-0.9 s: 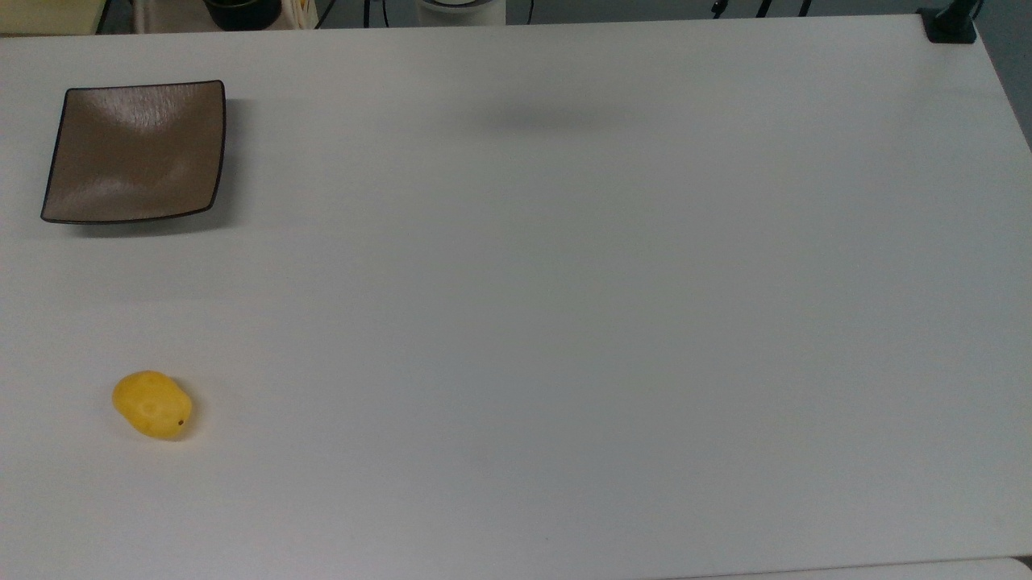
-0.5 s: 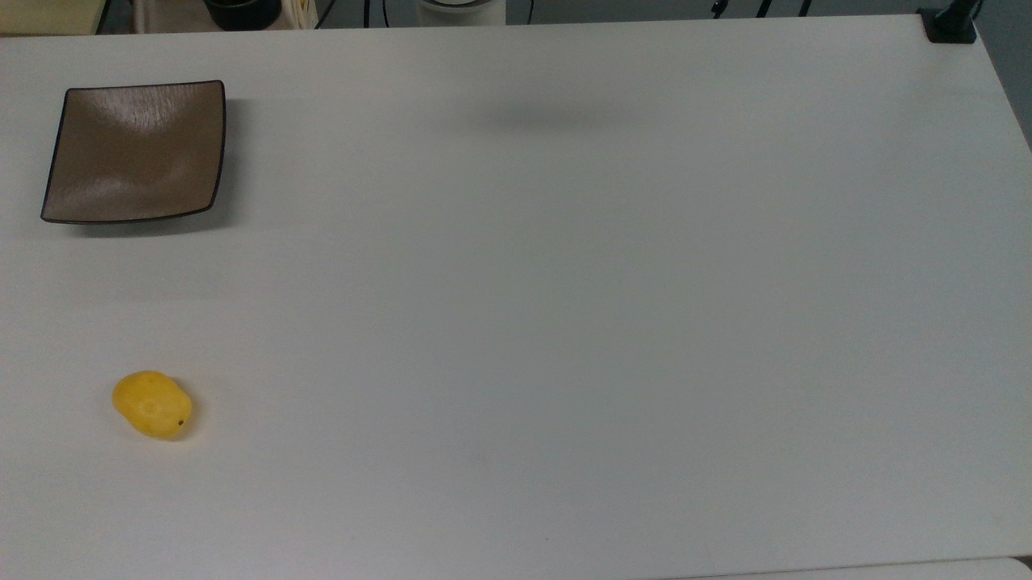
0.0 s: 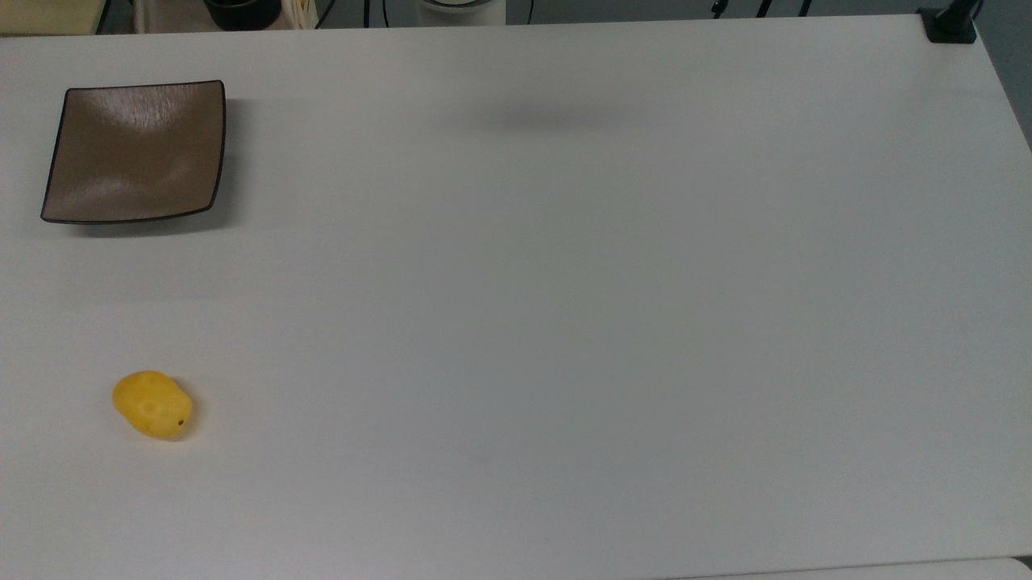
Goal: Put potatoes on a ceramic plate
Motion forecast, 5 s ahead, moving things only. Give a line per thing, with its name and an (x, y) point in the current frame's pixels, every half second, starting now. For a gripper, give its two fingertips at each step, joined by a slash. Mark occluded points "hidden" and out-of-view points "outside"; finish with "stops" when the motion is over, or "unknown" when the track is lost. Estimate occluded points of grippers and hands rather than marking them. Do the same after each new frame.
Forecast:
gripper: outside outside outside (323, 6)/outside (244, 90)/(334, 71) (140, 166)/(239, 160) (91, 271)/(191, 270) (54, 354)/(152, 357) (90, 388)/(180, 387) (110, 403)/(195, 399) (129, 417)/(188, 412)

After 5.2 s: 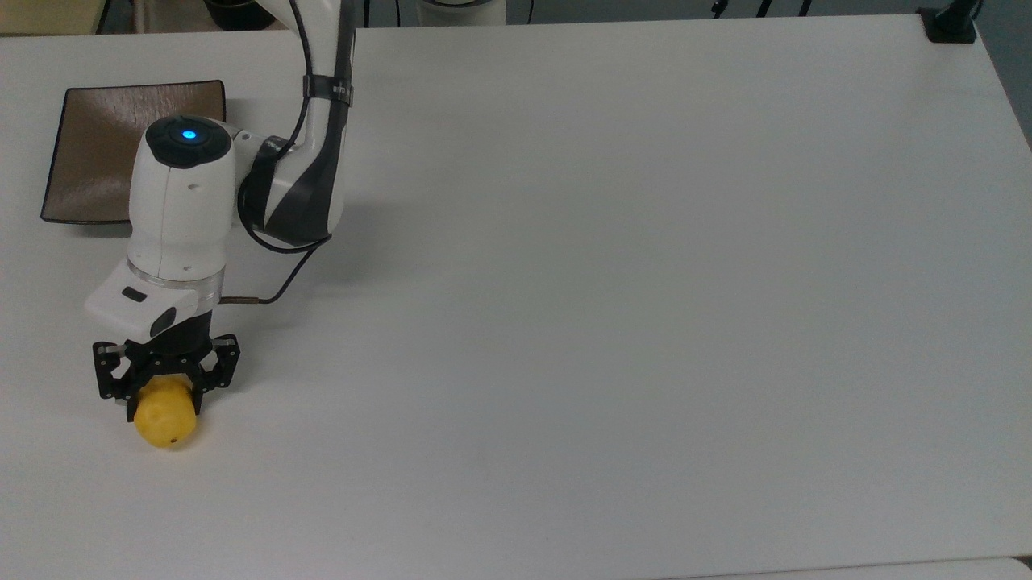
yellow potato: (165, 411) (151, 390) (132, 262) (144, 117) (131, 92) (131, 128) (136, 148) (144, 151) stops
gripper: (131, 418)/(189, 413) (115, 403)/(179, 400) (83, 257)/(155, 261) (118, 115)/(185, 119) (113, 93)/(167, 98) (113, 134)/(162, 135) (116, 155)/(169, 153) (110, 142)/(184, 137) outside outside outside

